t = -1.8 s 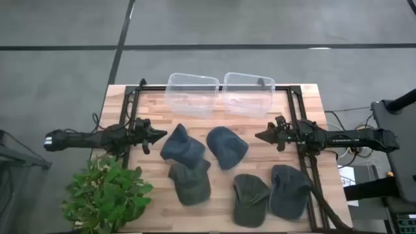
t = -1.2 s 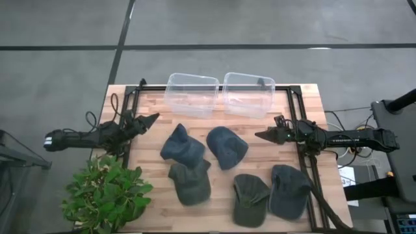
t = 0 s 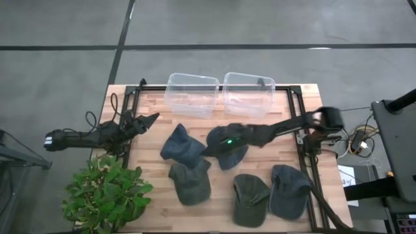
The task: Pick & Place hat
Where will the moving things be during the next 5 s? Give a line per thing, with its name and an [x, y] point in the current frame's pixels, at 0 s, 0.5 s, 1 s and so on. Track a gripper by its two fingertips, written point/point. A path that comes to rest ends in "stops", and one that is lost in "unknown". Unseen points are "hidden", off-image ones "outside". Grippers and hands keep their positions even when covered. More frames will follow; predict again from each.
blue cap with folded crown: [183, 147] [183, 147] [183, 147] [183, 147] [181, 146] [179, 132] [178, 112] [179, 91] [191, 79] [191, 80] [187, 84]
robot's left gripper: [162, 116]/[162, 116] [162, 116]/[162, 116] [162, 116]/[162, 116] [162, 116]/[162, 116] [162, 116]/[162, 116] [162, 116]/[162, 116] [157, 112]/[157, 112] [157, 113]/[157, 113] [157, 112]/[157, 112] [163, 112]/[161, 110] [178, 117]/[176, 112]
robot's right gripper: [199, 155]/[203, 157] [190, 162]/[195, 164] [201, 154]/[207, 156] [195, 154]/[201, 156] [195, 152]/[196, 152] [190, 143]/[190, 143] [194, 126]/[194, 126] [203, 107]/[203, 107] [213, 91]/[213, 91] [208, 91]/[208, 91] [202, 96]/[202, 96]

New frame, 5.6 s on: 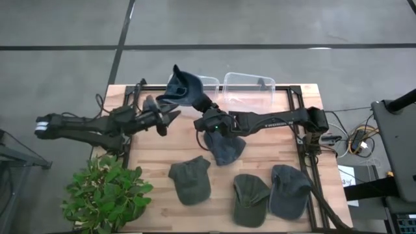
blue cap with folded crown: [182, 88] [181, 94] [175, 90] [163, 82] [160, 79] [162, 80] [158, 79] [163, 82] [164, 81] [178, 74] [187, 75]
robot's left gripper: [181, 111]/[179, 105] [181, 111]/[179, 106] [178, 107]/[178, 107] [168, 97]/[168, 97] [168, 96]/[168, 96] [169, 97]/[169, 97] [166, 96]/[166, 96] [170, 99]/[170, 99] [169, 99]/[168, 98] [167, 103]/[166, 102] [167, 105]/[166, 105]
robot's right gripper: [198, 98]/[198, 98] [196, 105]/[196, 105] [197, 105]/[197, 103] [205, 96]/[207, 92] [197, 95]/[198, 93] [182, 97]/[187, 93] [184, 97]/[189, 90] [185, 89]/[187, 87] [188, 87]/[188, 87] [198, 73]/[198, 73] [209, 75]/[209, 75]

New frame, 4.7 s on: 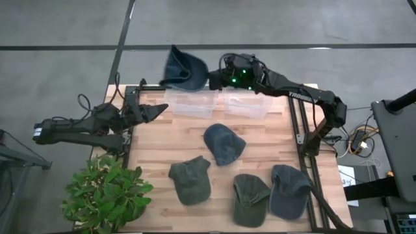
blue cap with folded crown: [185, 70] [188, 79] [186, 88] [194, 97] stops
robot's left gripper: [168, 105]/[167, 105] [167, 105]/[165, 104] [165, 104]/[164, 104] [165, 104]/[163, 103] [166, 105]/[165, 104] [171, 108]/[170, 109] [172, 110]/[172, 110] [172, 110]/[172, 111] [174, 111]/[173, 110] [175, 115]/[174, 114] [175, 117]/[175, 117]
robot's right gripper: [205, 75]/[206, 75] [206, 79]/[207, 79] [202, 87]/[202, 87] [203, 92]/[211, 92] [199, 102]/[206, 97] [207, 142]/[212, 134] [234, 173]/[241, 165] [260, 201]/[270, 194] [267, 204]/[276, 198] [266, 201]/[275, 199] [272, 200]/[275, 199]

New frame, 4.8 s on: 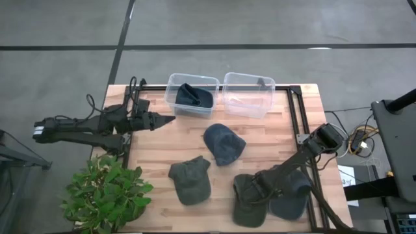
large blue cap: [289, 192] [281, 189] [262, 167] [242, 146] [227, 112] [212, 84] [200, 78] [197, 79] [203, 86] [183, 63] [186, 56]
robot's left gripper: [175, 117]/[175, 117] [175, 117]/[175, 117] [175, 117]/[175, 117] [175, 118]/[174, 117] [175, 117]/[175, 119] [173, 109]/[173, 115] [173, 102]/[175, 109] [178, 98]/[180, 104] [178, 99]/[178, 99] [159, 80]/[159, 80] [153, 69]/[153, 69]
robot's right gripper: [268, 200]/[275, 198] [274, 200]/[274, 200] [274, 191]/[275, 191] [250, 172]/[250, 172] [229, 128]/[229, 128] [206, 98]/[206, 98] [195, 93]/[195, 93] [189, 95]/[189, 95] [185, 94]/[187, 93] [182, 97]/[192, 89] [183, 93]/[194, 87]

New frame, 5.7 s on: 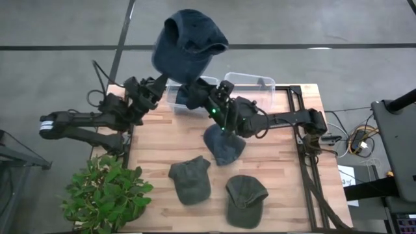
large blue cap: [189, 45] [191, 47] [177, 49] [192, 27] [181, 53] [194, 61] [195, 72] [191, 81] [190, 87] [196, 93] [196, 93]
robot's left gripper: [168, 73]/[168, 73] [169, 73]/[169, 73] [168, 82]/[167, 82] [169, 90]/[168, 91] [169, 110]/[167, 112] [166, 107]/[164, 110] [165, 105]/[164, 107] [165, 104]/[164, 106] [165, 102]/[164, 103] stops
robot's right gripper: [187, 74]/[194, 74] [187, 71]/[187, 71] [188, 70]/[188, 70] [195, 56]/[195, 56] [200, 70]/[200, 70] [214, 73]/[214, 73] [216, 80]/[216, 79] [209, 88]/[209, 88] [206, 90]/[206, 90] [206, 92]/[207, 89] [202, 84]/[205, 77]

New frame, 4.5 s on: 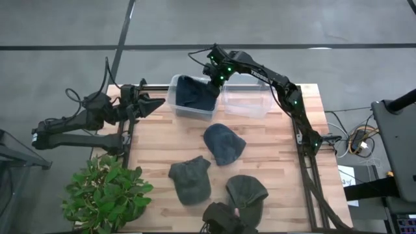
rounded blue cap: [224, 144] [224, 144] [224, 144] [224, 144] [224, 144] [224, 144] [225, 145] [226, 145] [227, 145] [229, 146] [232, 149]
robot's left gripper: [165, 99]/[164, 101] [165, 100]/[164, 101] [172, 106]/[172, 107] [184, 123]/[185, 125] [189, 126]/[191, 128] [196, 131]/[199, 132] [203, 130]/[205, 131] [206, 131]/[208, 132] [207, 132]/[210, 133] [212, 134]/[214, 135] [214, 137]/[216, 138]
robot's right gripper: [206, 92]/[207, 89] [202, 84]/[205, 77] [206, 94]/[207, 88] [203, 117]/[206, 111] [205, 142]/[209, 134] [215, 145]/[218, 139] [215, 150]/[218, 143] stops

